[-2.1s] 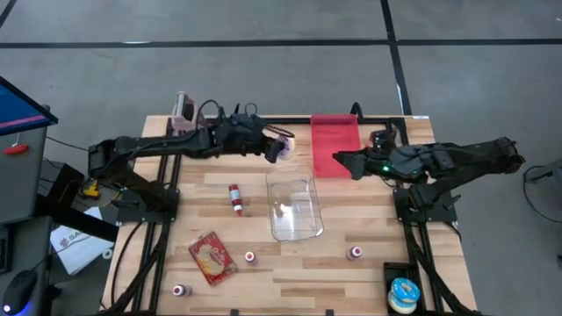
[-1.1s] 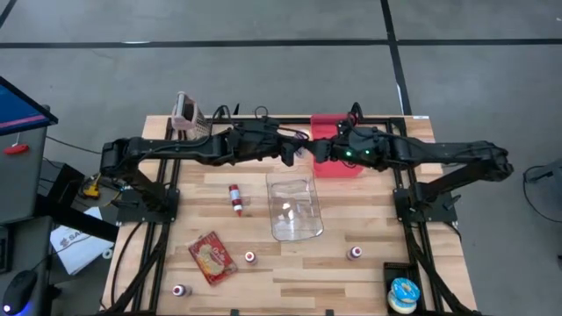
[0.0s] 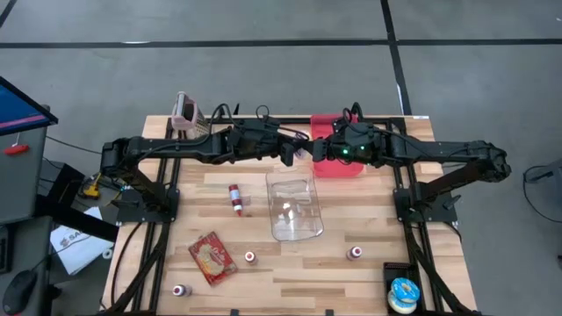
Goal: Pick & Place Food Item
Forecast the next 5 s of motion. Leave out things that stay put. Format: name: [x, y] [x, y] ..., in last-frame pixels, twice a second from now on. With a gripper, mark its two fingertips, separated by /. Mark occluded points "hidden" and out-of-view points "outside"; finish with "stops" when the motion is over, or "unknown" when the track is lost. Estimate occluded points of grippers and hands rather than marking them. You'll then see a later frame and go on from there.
purple-striped toy donut: [300, 144] [301, 144] [301, 144] [310, 165] [352, 226] [395, 287] [404, 294] [406, 288] [408, 281] [406, 279] [404, 278]
robot's left gripper: [299, 140]/[304, 143] [299, 140]/[304, 144] [285, 136]/[291, 142] [262, 126]/[269, 133] [255, 126]/[262, 133] [256, 127]/[263, 134] [260, 133]/[267, 140] [263, 143]/[269, 149] [263, 144]/[269, 150] [265, 143]/[271, 149] [268, 150]/[273, 155]
robot's right gripper: [300, 143]/[305, 142] [300, 143]/[304, 142] [301, 144]/[305, 143] [309, 166]/[314, 165] [345, 232]/[350, 231] [392, 291]/[396, 290] [406, 278]/[411, 276] [397, 268]/[402, 266] [411, 275]/[415, 271] [394, 269]/[399, 267] [396, 278]/[401, 275]

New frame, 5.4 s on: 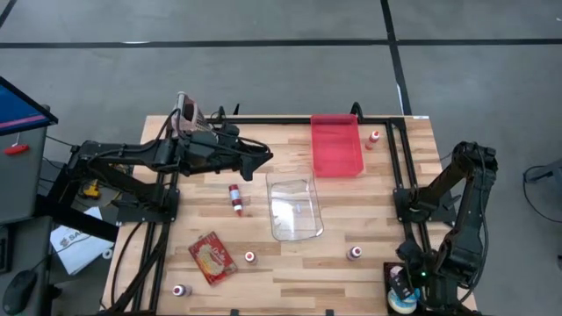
robot's left gripper: [267, 149]/[273, 154] [267, 149]/[273, 154] [268, 151]/[274, 156] [269, 151]/[274, 156] [269, 153]/[274, 159] [269, 157]/[274, 163] [269, 156]/[274, 162] [254, 155]/[259, 167] [240, 143]/[244, 156] [230, 204]/[229, 217] [199, 231]/[203, 239]
robot's right gripper: [400, 281]/[405, 278] [410, 276]/[414, 272] [411, 277]/[413, 272] [409, 276]/[410, 270] [407, 277]/[407, 269] [407, 289]/[409, 273] [411, 287]/[413, 272] [376, 243]/[382, 231] [367, 195]/[373, 186] stops

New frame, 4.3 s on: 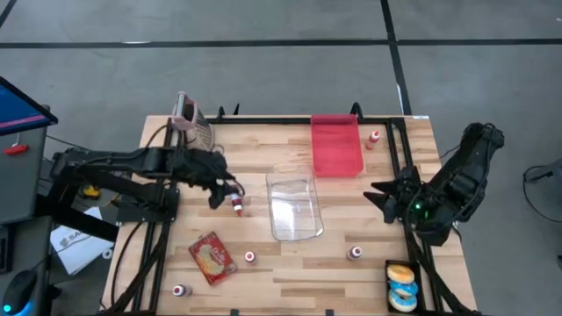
red snack packet: [212, 258] [212, 258] [212, 258] [212, 258] [212, 258] [213, 262] [216, 264] [220, 262] [218, 254] [217, 239] [229, 228]
robot's left gripper: [235, 180]/[238, 191] [200, 227]/[203, 238] [205, 226]/[210, 233] [205, 226]/[210, 234] [208, 235]/[212, 242] [208, 238]/[210, 241] [215, 241]/[215, 241] [210, 242]/[210, 242] [211, 242]/[211, 242] [204, 232]/[204, 232] [221, 221]/[221, 221]
robot's right gripper: [365, 193]/[371, 185] [364, 192]/[370, 185] [364, 193]/[370, 185] [363, 193]/[370, 186] [363, 194]/[369, 187] [363, 194]/[369, 187] [363, 194]/[369, 187] [363, 194]/[369, 187] [362, 195]/[368, 188] [362, 196]/[367, 189] [340, 197]/[342, 186]

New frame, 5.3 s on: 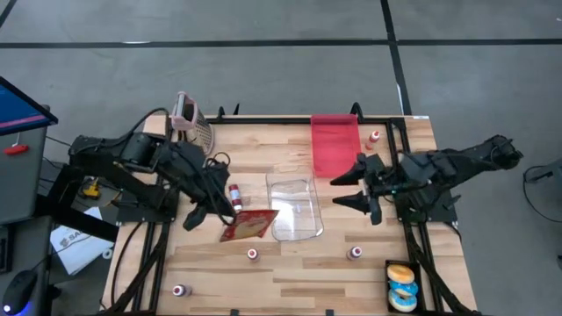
red snack packet: [248, 225] [270, 220] [273, 214] [276, 209] [279, 203] [280, 205] [281, 206] [293, 187] [315, 157] [326, 146] [332, 140]
robot's left gripper: [236, 215]/[236, 215] [260, 212]/[260, 212] [268, 207]/[268, 207] [271, 199]/[271, 199] [266, 187]/[266, 187] [265, 186]/[265, 186] [263, 182]/[263, 183] [229, 155]/[226, 164] [232, 174]/[231, 181] [225, 171]/[226, 177] [229, 175]/[229, 181]
robot's right gripper: [333, 200]/[330, 185] [318, 195]/[315, 177] [296, 200]/[292, 182] [277, 215]/[270, 199] [272, 214]/[266, 199] [270, 208]/[267, 202] [268, 205]/[268, 205] [272, 186]/[272, 186] [308, 134]/[308, 134] [328, 115]/[329, 115] [327, 124]/[328, 124]

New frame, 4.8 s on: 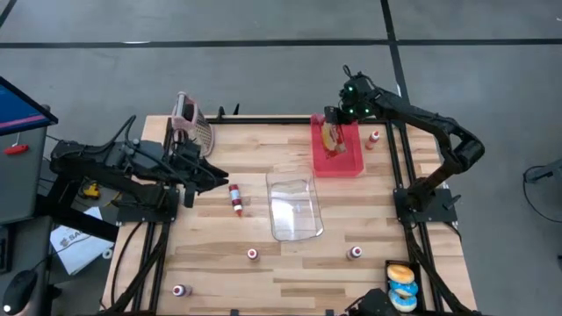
robot's right gripper: [327, 120]/[328, 120] [328, 126]/[328, 126] [325, 122]/[328, 123] [343, 110]/[347, 110] [368, 125]/[377, 126] [368, 131]/[380, 131] [369, 131]/[380, 132] stops

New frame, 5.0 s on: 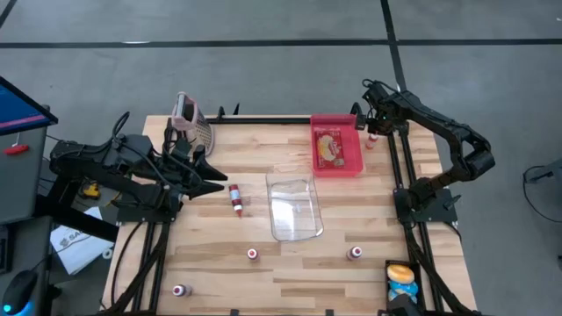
small orange-red bottle: [372, 140] [372, 140] [371, 140] [371, 140] [371, 140] [371, 140] [371, 139] [367, 138] [345, 159] [313, 188] [306, 188]
robot's left gripper: [228, 179]/[225, 188] [228, 179]/[225, 188] [228, 180]/[224, 189] [228, 181]/[224, 190] [228, 181]/[224, 190] [228, 181]/[224, 190] [228, 181]/[224, 190] [227, 184]/[223, 192] [227, 185]/[223, 194] [227, 183]/[224, 191] [239, 193]/[236, 201]
robot's right gripper: [373, 132]/[376, 133] [374, 134]/[376, 135] [368, 137]/[375, 138] [372, 135]/[380, 136] [371, 131]/[377, 133] [374, 132]/[377, 133] [374, 133]/[375, 133] [384, 128]/[384, 128] [365, 158]/[365, 158] [318, 177]/[318, 177] [310, 170]/[310, 170]

